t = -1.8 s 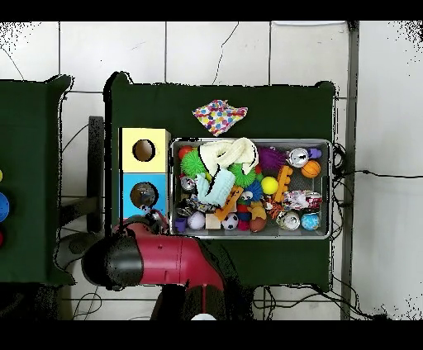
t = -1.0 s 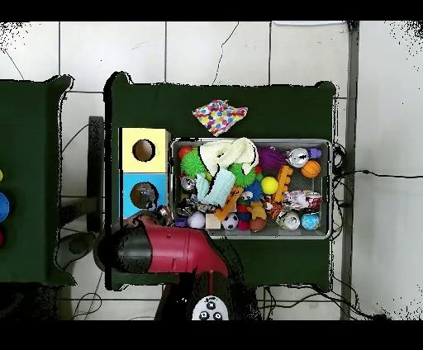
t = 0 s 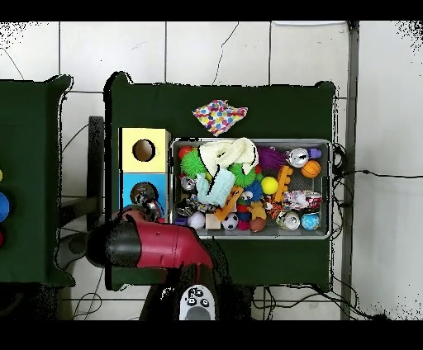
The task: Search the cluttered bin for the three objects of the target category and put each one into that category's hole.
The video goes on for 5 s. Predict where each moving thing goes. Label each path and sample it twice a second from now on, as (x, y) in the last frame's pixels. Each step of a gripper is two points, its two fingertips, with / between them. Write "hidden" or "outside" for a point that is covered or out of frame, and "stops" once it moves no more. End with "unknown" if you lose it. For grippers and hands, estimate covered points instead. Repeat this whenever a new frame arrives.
gripper: (146, 205)/(150, 203) (140, 203)/(144, 201) (141, 199)/(144, 197) (141, 193)/(145, 191) (139, 194)/(151, 187) (140, 196)/(152, 190) (138, 195)/(150, 189) (127, 202)/(139, 195) (132, 202)/(145, 195) (167, 204)/(180, 196) (198, 194)/(211, 186)

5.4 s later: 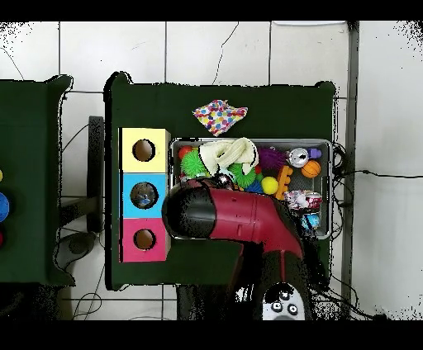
gripper: (211, 186)/(224, 179) (210, 178)/(223, 171) (204, 171)/(216, 163) (201, 171)/(213, 162) (202, 174)/(213, 165) (211, 175)/(222, 167) (217, 176)/(229, 167) (216, 179)/(227, 171) (215, 180)/(226, 172) stops

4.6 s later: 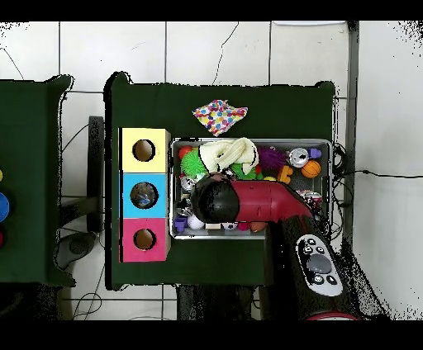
gripper: (214, 182)/(225, 174) (213, 181)/(224, 173) (213, 179)/(224, 171) (216, 178)/(222, 173) (220, 179)/(220, 179) (222, 181)/(222, 181) (268, 177)/(268, 177) (281, 170)/(281, 170) (259, 165)/(259, 165) (252, 167)/(252, 167) (247, 171)/(247, 171)

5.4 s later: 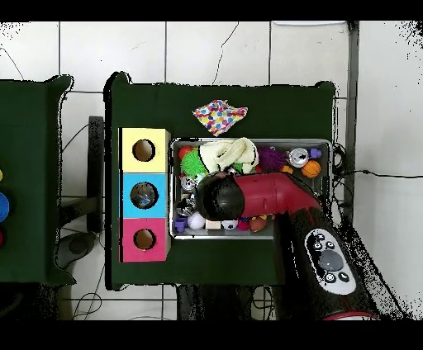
gripper: (223, 178)/(223, 178) (212, 185)/(212, 185) (211, 188)/(211, 188) (211, 188)/(212, 187) (207, 192)/(217, 183) (210, 192)/(220, 183) (209, 192)/(219, 184) stops

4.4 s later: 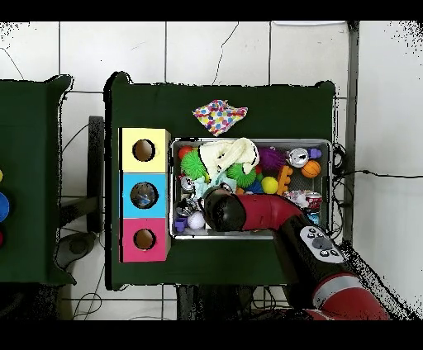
light blue cloth: (215, 188) (217, 188) (219, 187) (223, 187) (244, 188) (278, 179) (285, 173) (277, 172) (273, 172) stops
gripper: (208, 194)/(218, 187) (208, 194)/(218, 187) (212, 193)/(220, 187) (221, 190)/(221, 190) (253, 193)/(253, 193) (289, 177)/(289, 177) (293, 172)/(293, 172) (278, 167)/(278, 167) (268, 166)/(279, 158) (270, 166)/(281, 157) (253, 172)/(263, 163)

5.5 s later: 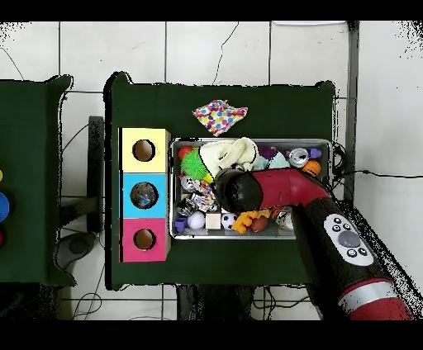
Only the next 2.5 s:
cream cloth: (228, 155) (228, 155) (228, 154) (228, 152) (230, 151) (236, 150)
gripper: (220, 180)/(229, 171) (206, 179)/(215, 170) (204, 169)/(213, 160) (206, 163)/(214, 154) (209, 156)/(218, 147) (218, 153)/(227, 144)

